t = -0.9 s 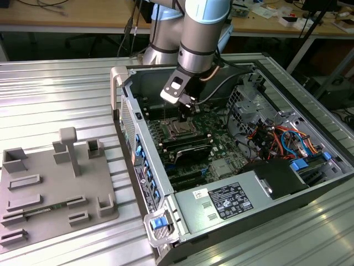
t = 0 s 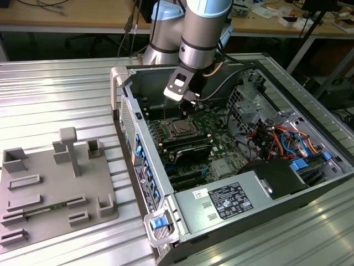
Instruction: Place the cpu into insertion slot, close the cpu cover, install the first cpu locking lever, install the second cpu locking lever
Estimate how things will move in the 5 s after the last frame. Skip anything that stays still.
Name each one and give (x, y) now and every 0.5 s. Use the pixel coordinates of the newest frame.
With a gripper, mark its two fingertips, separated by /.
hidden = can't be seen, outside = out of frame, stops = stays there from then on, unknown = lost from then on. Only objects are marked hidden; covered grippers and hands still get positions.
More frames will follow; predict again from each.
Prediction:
gripper: (185, 115)/(185, 115) (185, 114)/(185, 114) (185, 114)/(185, 114) (185, 114)/(184, 114) (184, 113)/(184, 113) (184, 113)/(184, 113) (182, 114)/(182, 114) (176, 115)/(176, 115) stops

